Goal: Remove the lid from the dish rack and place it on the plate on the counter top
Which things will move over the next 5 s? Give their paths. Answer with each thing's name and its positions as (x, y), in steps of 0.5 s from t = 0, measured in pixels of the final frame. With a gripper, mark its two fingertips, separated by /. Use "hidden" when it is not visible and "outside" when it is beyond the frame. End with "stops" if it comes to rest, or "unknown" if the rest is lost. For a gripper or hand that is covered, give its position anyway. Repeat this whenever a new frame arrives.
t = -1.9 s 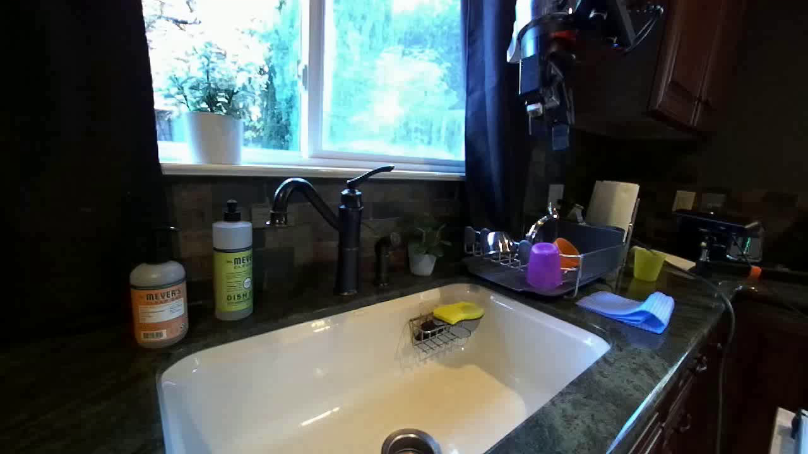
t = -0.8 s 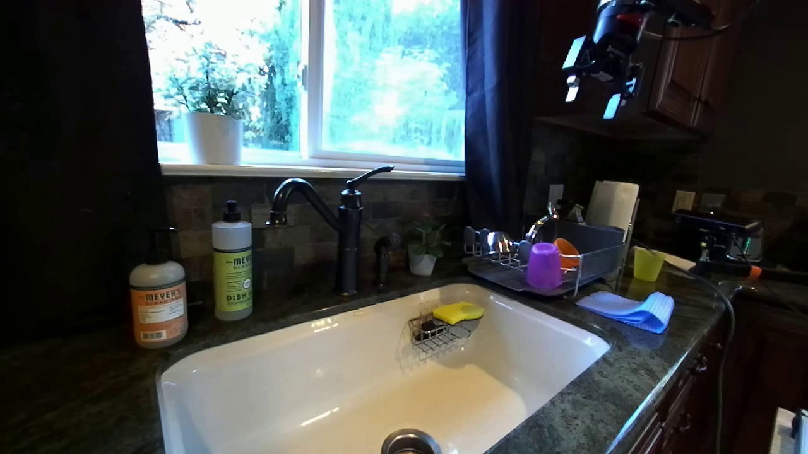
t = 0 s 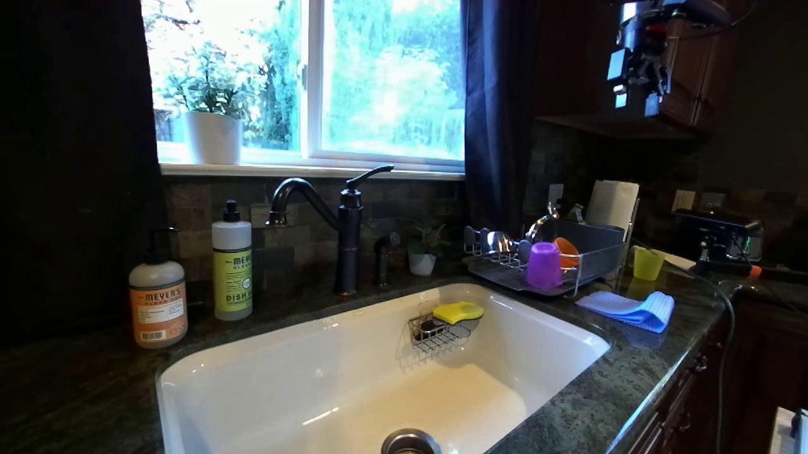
gripper: (652, 116)/(625, 109) (636, 118)/(612, 109) (627, 117)/(606, 111) (591, 124)/(582, 126) (567, 139)/(559, 141) (567, 139)/(557, 140) (544, 181)/(524, 181) (535, 220)/(515, 219) (534, 226)/(515, 225) (537, 238)/(519, 239) (541, 233)/(524, 234)

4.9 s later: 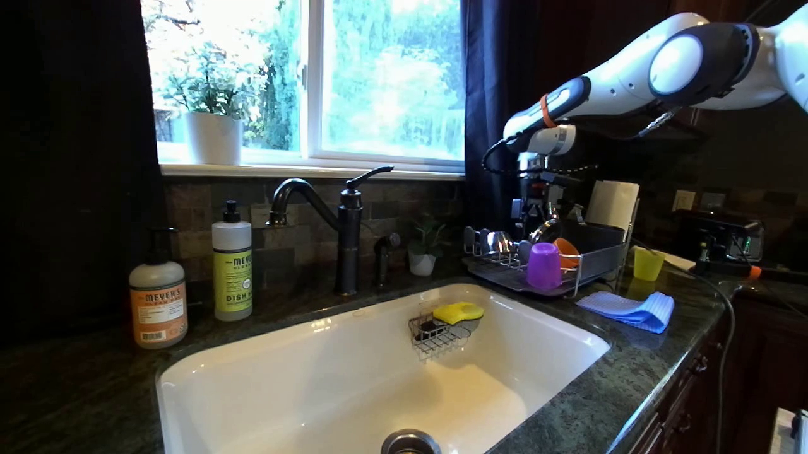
glass lid with metal rim: (544, 235) (547, 240) (549, 246) (549, 246) (549, 246) (549, 244) (549, 236) (548, 228) (546, 223) (535, 233) (526, 242)
gripper: (541, 236)/(524, 237) (538, 210)/(521, 212) (545, 224)/(527, 225) (560, 235)/(543, 238) (559, 242)/(544, 244) (557, 241)/(541, 244) (548, 243)/(539, 245) (548, 229)/(539, 231) (547, 211)/(537, 212) (530, 226)/(519, 228) (523, 236)/(511, 237)

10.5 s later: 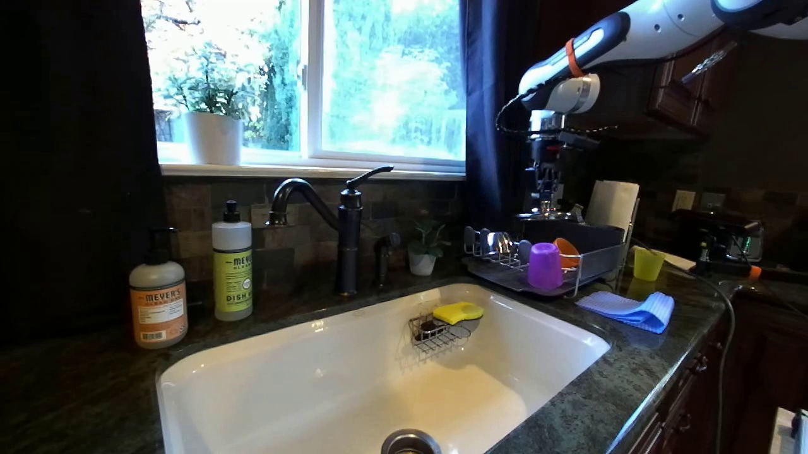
glass lid with metal rim: (544, 216) (542, 197) (504, 168) (499, 160) (459, 127) (393, 54) (368, 40) (316, 45) (161, 58) (75, 130) (40, 226)
gripper: (547, 207)/(539, 208) (546, 191)/(541, 187) (506, 162)/(503, 157) (501, 154)/(500, 150) (462, 124)/(464, 121) (392, 43)/(399, 40) (364, 28)/(374, 24) (336, 35)/(348, 31) (156, 24)/(176, 19) (63, 122)/(90, 119) (55, 154)/(84, 152)

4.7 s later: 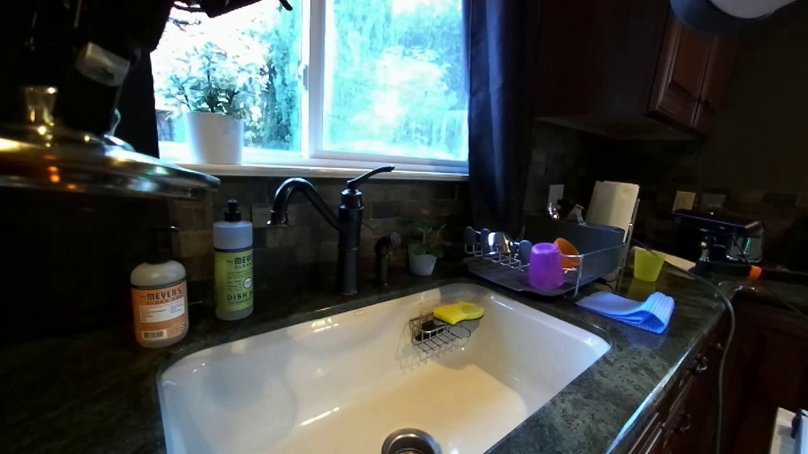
glass lid with metal rim: (61, 160) (32, 252) hidden hidden hidden hidden hidden hidden hidden hidden hidden
gripper: (57, 134)/(86, 131) (30, 226)/(60, 227) outside outside outside outside outside outside outside (157, 149)/(105, 158) (307, 101)/(279, 95)

